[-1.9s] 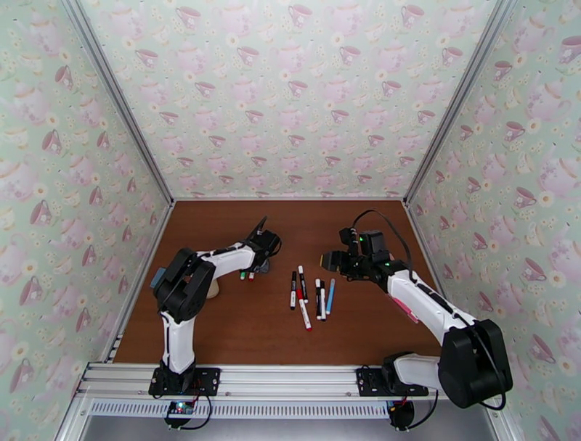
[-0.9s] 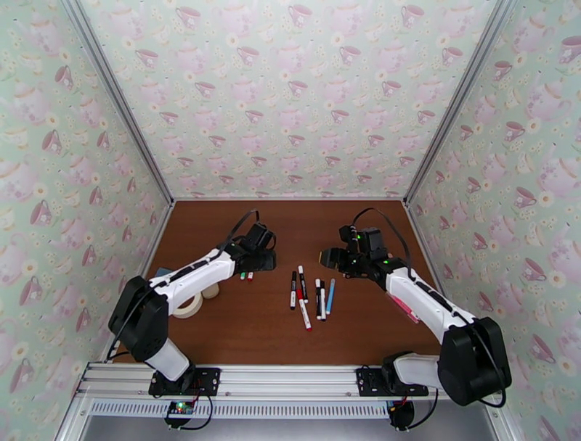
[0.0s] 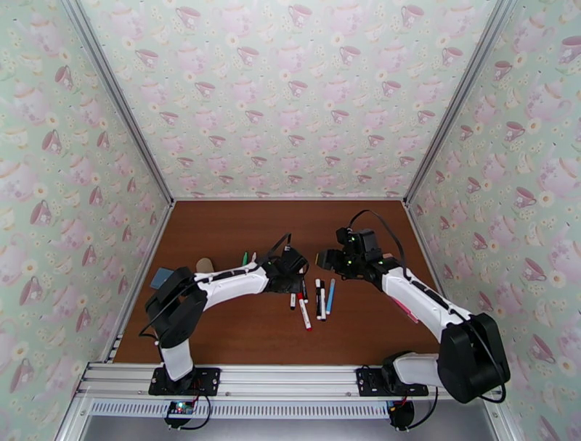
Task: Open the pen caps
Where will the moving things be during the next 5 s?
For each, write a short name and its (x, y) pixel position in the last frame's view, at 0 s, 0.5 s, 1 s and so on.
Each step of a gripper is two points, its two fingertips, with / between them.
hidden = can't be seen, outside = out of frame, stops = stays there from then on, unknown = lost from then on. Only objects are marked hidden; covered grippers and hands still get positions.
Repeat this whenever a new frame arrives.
black and white marker: (293, 290) (293, 290) (293, 290) (294, 290) (292, 290) (286, 290) (284, 290) (281, 290) (278, 290) (281, 290) (286, 290)
left gripper: (287, 289)/(300, 289) (287, 289)/(299, 289) (289, 287)/(300, 287) (291, 287)/(298, 287) (290, 287)/(295, 287) (285, 288)/(290, 288) (282, 289)/(287, 290) (279, 287)/(284, 290) (277, 285)/(281, 290) (280, 285)/(284, 290) (285, 286)/(290, 290)
right gripper: (317, 260)/(329, 268) (312, 269)/(324, 275) (316, 271)/(328, 278) (319, 273)/(331, 280) (320, 276)/(331, 283) (320, 278)/(331, 285) (319, 282)/(331, 287) (314, 278)/(325, 286) (308, 272)/(320, 284) (300, 269)/(311, 281) (291, 266)/(302, 279)

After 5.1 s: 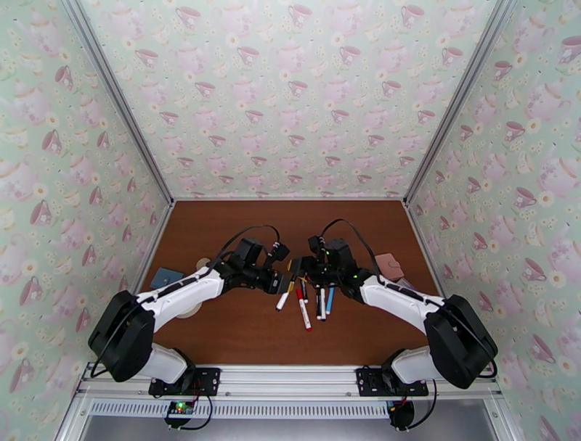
black and white marker: (287, 290) (287, 289) (288, 289) (288, 288) (290, 286) (291, 285) (296, 284) (300, 283) stops
left gripper: (286, 286)/(290, 290) (286, 285)/(291, 289) (287, 284)/(291, 289) (288, 284)/(292, 289) (289, 283)/(294, 289) (292, 284)/(297, 289) (296, 283)/(302, 289) (300, 282)/(305, 289) stops
right gripper: (290, 266)/(300, 279) (290, 266)/(298, 277) (290, 267)/(296, 275) (291, 266)/(296, 273) (291, 264)/(298, 272) (293, 263)/(300, 270) (298, 262)/(305, 270) (302, 261)/(308, 268) (306, 260)/(312, 267) stops

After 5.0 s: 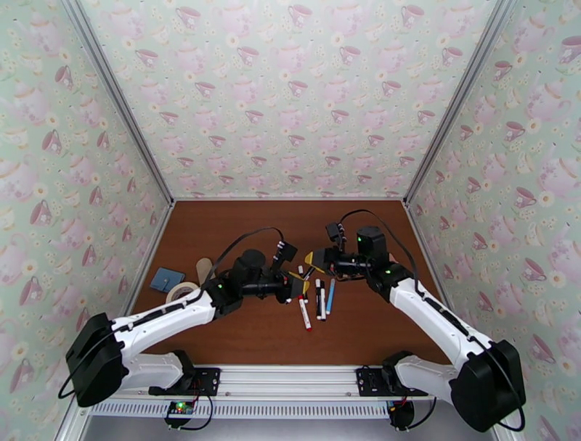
black and white marker: (301, 282) (303, 284) (305, 287) (307, 286) (308, 285) (308, 285) (308, 285) (304, 285) (298, 283) (284, 283) (273, 282)
left gripper: (299, 279)/(307, 287) (301, 282)/(309, 289) (304, 286)/(311, 292) (307, 284)/(313, 290) (308, 282)/(314, 289) (308, 282)/(314, 289) (308, 282)/(314, 289) (304, 281)/(312, 288) (298, 279)/(306, 286) (284, 279)/(291, 285) (274, 278)/(280, 284)
right gripper: (307, 259)/(314, 267) (308, 260)/(319, 271) (310, 261)/(325, 274) (310, 261)/(325, 275) (309, 260)/(323, 275) (309, 261)/(321, 274) (308, 262)/(318, 272) (304, 261)/(312, 269) (305, 259)/(313, 267) (324, 257)/(331, 264) (341, 257)/(347, 262)

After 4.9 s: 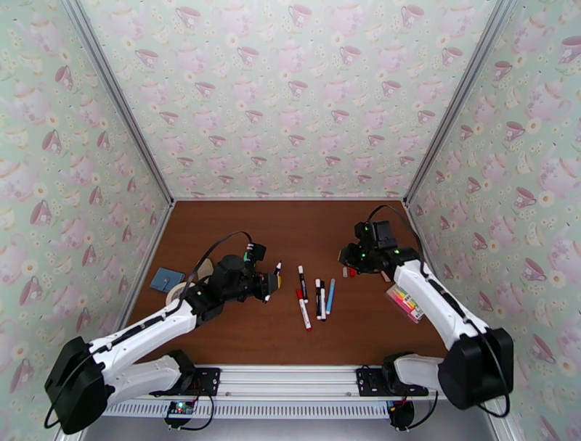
black and white marker: (272, 282) (276, 282) (279, 281) (279, 282) (280, 280) (273, 274) (267, 269) (261, 268) stops
left gripper: (273, 279)/(280, 284) (276, 278)/(282, 283) (280, 277)/(285, 281) (279, 278)/(284, 283) (281, 275)/(286, 279) (272, 273)/(278, 276) (265, 271)/(270, 273) (259, 269)/(265, 271) (261, 270)/(270, 272) (271, 278)/(283, 280) (292, 304)/(304, 304)
right gripper: (340, 256)/(345, 261) (348, 262)/(353, 265) (356, 268)/(361, 269) (356, 270)/(364, 271) (355, 268)/(367, 269) (335, 265)/(347, 270) (318, 262)/(330, 271) (317, 264)/(328, 272) (316, 265)/(328, 273) (317, 269)/(329, 276) (321, 275)/(333, 282)

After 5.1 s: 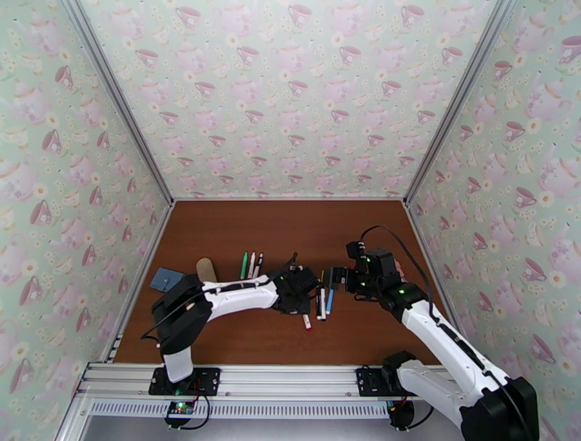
red and white marker: (304, 310) (304, 310) (296, 310) (286, 306) (281, 299) (290, 296) (297, 299) (298, 298) (299, 294) (298, 292) (298, 289)
left gripper: (297, 309)/(309, 309) (300, 309)/(308, 309) (294, 308)/(300, 308) (284, 304)/(289, 305) (280, 299)/(285, 300) (289, 292)/(294, 297) (296, 295)/(301, 300) (297, 293)/(302, 297) stops
right gripper: (322, 277)/(334, 283) (323, 280)/(335, 286) (323, 281)/(335, 287) (322, 278)/(333, 285) (317, 273)/(328, 283) (305, 271)/(317, 284) (298, 270)/(311, 284) (297, 272)/(306, 282) (298, 272)/(304, 278) (298, 270)/(304, 276) (298, 267)/(305, 274)

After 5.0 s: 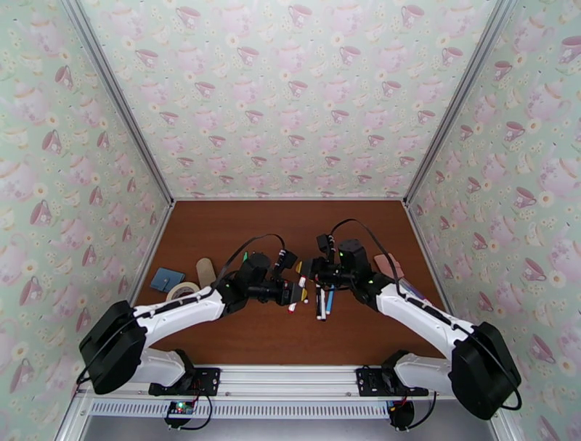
red and white marker: (298, 289) (294, 290) (289, 291) (286, 289) (285, 289) (286, 290) (287, 288) (282, 281) (276, 272) (271, 266) (269, 264)
left gripper: (298, 289)/(304, 296) (294, 290)/(300, 296) (289, 290)/(296, 296) (286, 287)/(293, 293) (285, 287)/(292, 293) (286, 288)/(292, 294) (287, 286)/(293, 293) (281, 280)/(287, 285) (274, 274)/(280, 277) (268, 269)/(275, 271) (265, 267)/(271, 269)
right gripper: (298, 267)/(305, 274) (312, 268)/(318, 274) (326, 268)/(332, 275) (344, 277)/(350, 281) (361, 279)/(367, 281) (365, 271)/(371, 273) (363, 270)/(373, 271) (350, 267)/(360, 271) (332, 264)/(343, 271) (321, 261)/(334, 272) (319, 260)/(338, 272)

